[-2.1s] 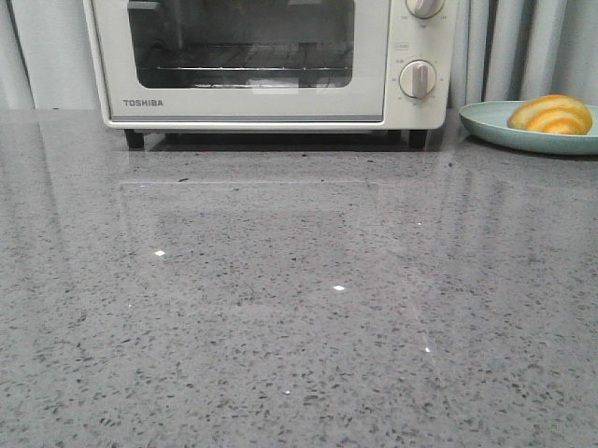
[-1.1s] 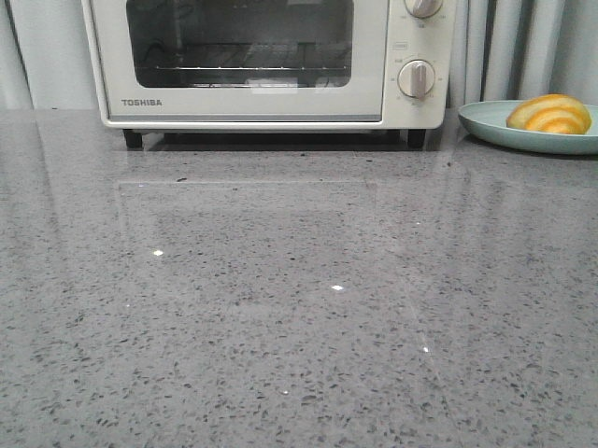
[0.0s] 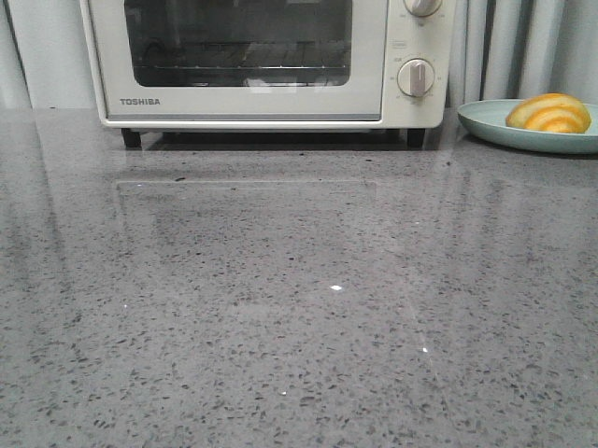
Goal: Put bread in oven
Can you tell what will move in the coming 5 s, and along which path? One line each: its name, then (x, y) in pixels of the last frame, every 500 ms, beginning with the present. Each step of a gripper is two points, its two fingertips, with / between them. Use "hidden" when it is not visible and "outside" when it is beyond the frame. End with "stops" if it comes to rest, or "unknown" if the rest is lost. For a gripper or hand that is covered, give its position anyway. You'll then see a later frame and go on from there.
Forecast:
oven door with glass window: (241, 58) (241, 58) (241, 58) (237, 77) (232, 109) (226, 140) (224, 152) stops
golden croissant bread: (551, 115) (551, 115) (551, 115) (551, 115) (551, 115) (551, 115) (551, 114) (549, 113) hidden (224, 26) (237, 35)
black robot gripper: outside outside outside outside outside outside (518, 86)/(560, 88) (533, 119)/(555, 110) outside (232, 26)/(250, 15) outside

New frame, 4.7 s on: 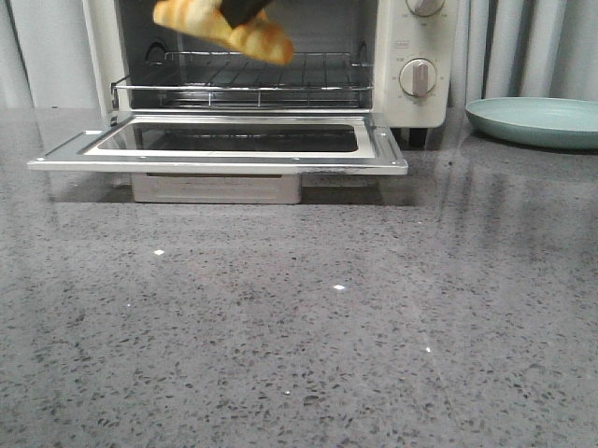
golden croissant bread: (224, 26) (246, 40) (267, 54) stops

